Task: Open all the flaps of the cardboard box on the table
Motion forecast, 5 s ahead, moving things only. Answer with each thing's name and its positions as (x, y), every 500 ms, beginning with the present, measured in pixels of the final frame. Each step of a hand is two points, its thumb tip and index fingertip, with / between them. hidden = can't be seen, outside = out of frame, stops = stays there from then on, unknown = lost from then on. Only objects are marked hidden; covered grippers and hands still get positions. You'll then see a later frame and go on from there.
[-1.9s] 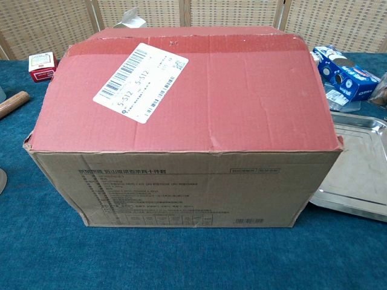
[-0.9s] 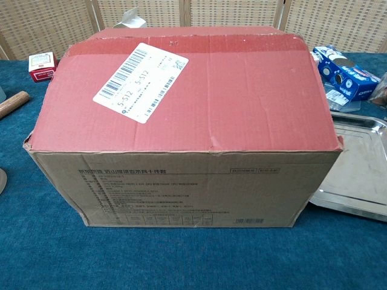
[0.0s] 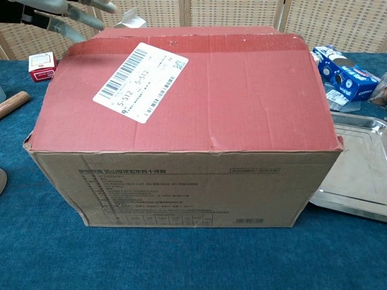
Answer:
cardboard box with red flaps: (184, 127) (184, 125) (185, 117) (187, 115) (186, 128) (183, 157) stops
left robot hand: (68, 6)/(112, 0) (76, 7)/(119, 4) (91, 0)/(136, 0) outside (76, 5)/(151, 0) (16, 59)/(129, 6) (48, 49)/(81, 4) outside outside outside outside

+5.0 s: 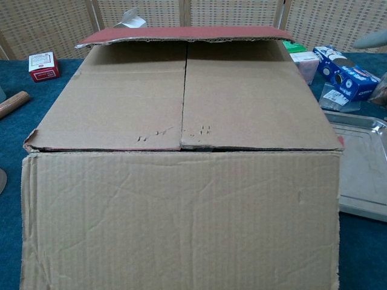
right robot hand: (354, 45)/(369, 0) (272, 65)/(281, 0) (257, 35)/(266, 0) outside outside outside outside outside outside outside outside

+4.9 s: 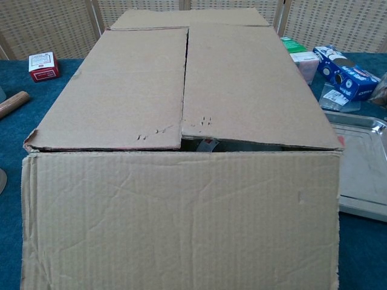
cardboard box with red flaps: (183, 153) (183, 153) (183, 153) (183, 153) (183, 153) (183, 153) (184, 152) (188, 151) (193, 150) (193, 153) (193, 153)
left robot hand: outside outside outside (137, 68)/(142, 5) (183, 76)/(187, 7) (204, 65)/(209, 3) (235, 30)/(241, 0) (293, 0)/(296, 0) (333, 2)/(337, 0) (322, 3)/(331, 0) (261, 23)/(278, 0)

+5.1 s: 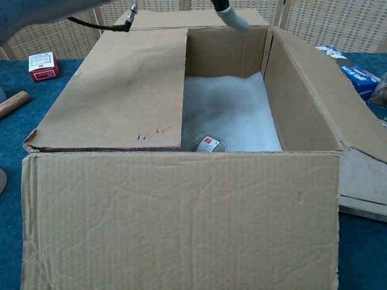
left robot hand: (248, 28)/(266, 0) (211, 50)/(223, 20) (213, 82)/(216, 52) (228, 97)/(233, 72) (220, 108)/(221, 81) (207, 114)/(204, 86) (200, 103)/(192, 71) (178, 75)/(169, 36) (123, 39)/(113, 0) (48, 26)/(43, 0) (10, 41)/(9, 10)

